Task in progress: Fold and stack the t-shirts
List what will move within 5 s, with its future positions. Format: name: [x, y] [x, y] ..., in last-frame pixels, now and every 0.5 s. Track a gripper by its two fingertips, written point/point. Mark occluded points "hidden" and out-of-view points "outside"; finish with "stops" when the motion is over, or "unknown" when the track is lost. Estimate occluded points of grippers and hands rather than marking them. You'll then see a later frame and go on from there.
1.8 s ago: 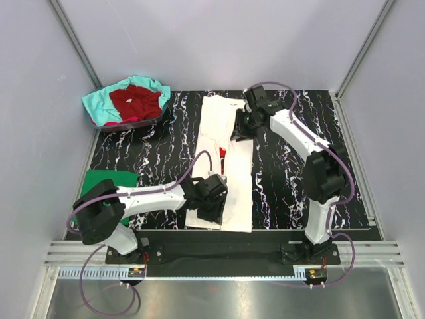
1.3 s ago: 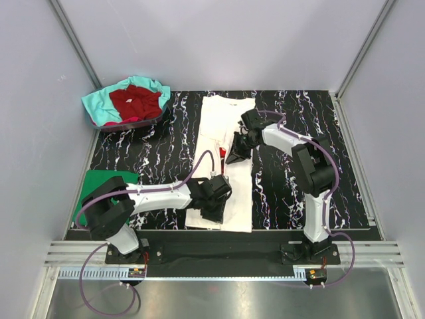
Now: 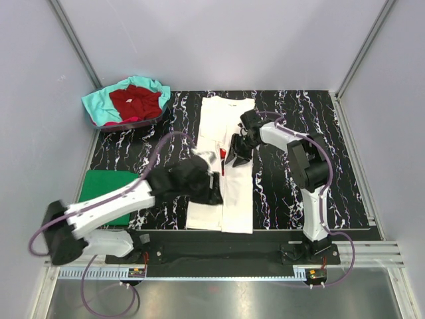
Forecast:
white t-shirt: [223, 166] [223, 166] [223, 166] [223, 166] [223, 166] [223, 166] [224, 159] [225, 147] [226, 141] [227, 138] [227, 137]
robot's left gripper: [209, 200]/[222, 201] [180, 197]/[194, 196] [178, 215]/[190, 212] [181, 219]/[190, 216] [184, 221]/[192, 218] [186, 223]/[191, 221] [196, 206]/[196, 206] [204, 163]/[204, 163] [201, 147]/[201, 147] [203, 140]/[203, 140] [201, 140]/[201, 140]
robot's right gripper: [227, 163]/[233, 166] [240, 171]/[256, 175] [248, 211]/[259, 217] [248, 227]/[255, 232] [245, 223]/[251, 228] [245, 224]/[250, 228] [245, 212]/[245, 212] [248, 171]/[248, 171] [251, 154]/[251, 154] [252, 146]/[252, 146] [251, 144]/[251, 144]

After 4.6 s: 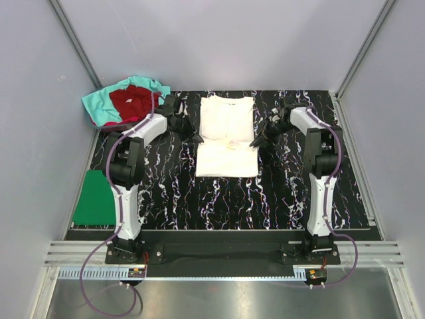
white t-shirt: [227, 138] [227, 137] [227, 137] [227, 137] [227, 135] [226, 134] [226, 134] [227, 136] [223, 142] [222, 143] [220, 155]
robot's left gripper: [202, 141]/[202, 141] [201, 141]/[201, 141] [192, 139]/[200, 134] [215, 139]/[218, 138] [210, 141]/[212, 139] [206, 133]/[212, 130] [210, 161]/[212, 160] [207, 170]/[209, 169] [200, 176]/[205, 174] [206, 170]/[209, 168] [202, 196]/[206, 194]
robot's right gripper: [251, 147]/[251, 147] [251, 144]/[251, 144] [255, 132]/[262, 138] [243, 140]/[245, 141] [242, 135]/[243, 136] [253, 130]/[254, 132] [230, 164]/[230, 164] [248, 173]/[248, 173] [260, 174]/[262, 175] [233, 167]/[235, 169] [240, 191]/[242, 193]

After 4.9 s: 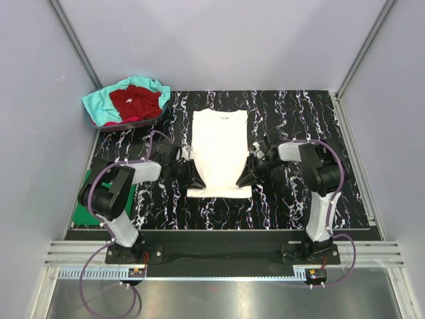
robot's left gripper: [202, 188]/[206, 186] [205, 176]/[211, 175] [204, 186]/[209, 184] [203, 193]/[209, 191] [203, 196]/[208, 194] [201, 196]/[207, 194] [184, 188]/[194, 185] [182, 209]/[190, 202] [188, 205]/[196, 197] [189, 203]/[195, 195] [191, 201]/[194, 197]
robot's right gripper: [237, 184]/[239, 186] [239, 147]/[240, 148] [237, 129]/[237, 129] [235, 125]/[235, 125] [234, 122]/[234, 122] [235, 117]/[236, 118] [247, 119]/[255, 127] [248, 194]/[258, 201] [247, 198]/[257, 207] [247, 195]/[256, 204] [246, 194]/[252, 201]

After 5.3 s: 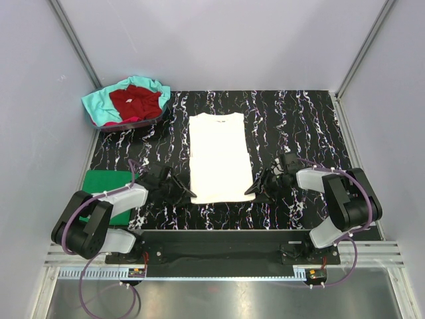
white t-shirt: [220, 159] [220, 163] [220, 167] [221, 173] [221, 183] [221, 186] [220, 178] [219, 172] [221, 161] [223, 153] [219, 168]
robot's left gripper: [191, 201]/[195, 195] [194, 198]/[194, 197] [191, 198]/[191, 198] [190, 207]/[190, 207] [186, 221]/[186, 221] [185, 219]/[185, 219] [185, 198]/[185, 198] [188, 172]/[188, 172] [193, 150]/[193, 150] [194, 149]/[194, 149] [180, 188]/[180, 188]
robot's right gripper: [246, 194]/[253, 201] [247, 194]/[252, 200] [251, 199]/[251, 199] [252, 212]/[252, 212] [257, 228]/[257, 228] [255, 220]/[255, 220] [250, 205]/[250, 205] [246, 181]/[246, 181] [245, 162]/[245, 162] [246, 160]/[246, 160] [246, 195]/[246, 195]

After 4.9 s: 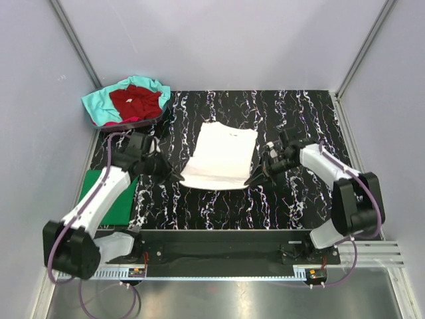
white t-shirt: [221, 158] [216, 185] [213, 195] [216, 181] [219, 167] [221, 159] [221, 159] [221, 160] [210, 173] [209, 175] [207, 176]
robot's left gripper: [183, 179]/[183, 179] [174, 212]/[174, 212] [176, 195]/[176, 195] [199, 140]/[199, 140] [211, 132]/[211, 132] [195, 124]/[207, 119] [197, 151]/[207, 149] [199, 160]/[210, 159] [188, 163]/[200, 161] [218, 163]/[233, 167] [205, 156]/[221, 158]
robot's right gripper: [246, 185]/[246, 185] [248, 230]/[248, 230] [241, 222]/[241, 222] [240, 178]/[240, 178] [251, 165]/[251, 165] [262, 141]/[269, 150] [261, 134]/[270, 142] [245, 144]/[251, 149] [232, 189]/[236, 192] [253, 174]/[260, 182] [246, 166]/[254, 175]

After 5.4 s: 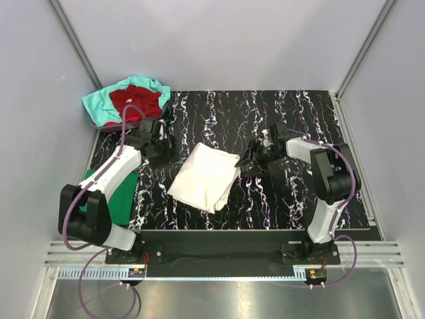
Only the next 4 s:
white t-shirt: [206, 177] [206, 177] [208, 174] [220, 178] stops
robot's left gripper: [167, 166]/[182, 162] [168, 172]/[183, 167] [182, 185]/[195, 179] [220, 200]/[234, 197] [189, 146]/[202, 144] [185, 154]/[197, 154] [185, 167]/[196, 166] [183, 174]/[193, 172] [184, 174]/[191, 172]
robot's right gripper: [236, 166]/[245, 175] [234, 166]/[241, 173] [228, 148]/[235, 155] [252, 137]/[262, 144] [239, 143]/[248, 149] [226, 139]/[233, 145] [218, 144]/[223, 147] [216, 143]/[221, 147] [213, 148]/[215, 150]

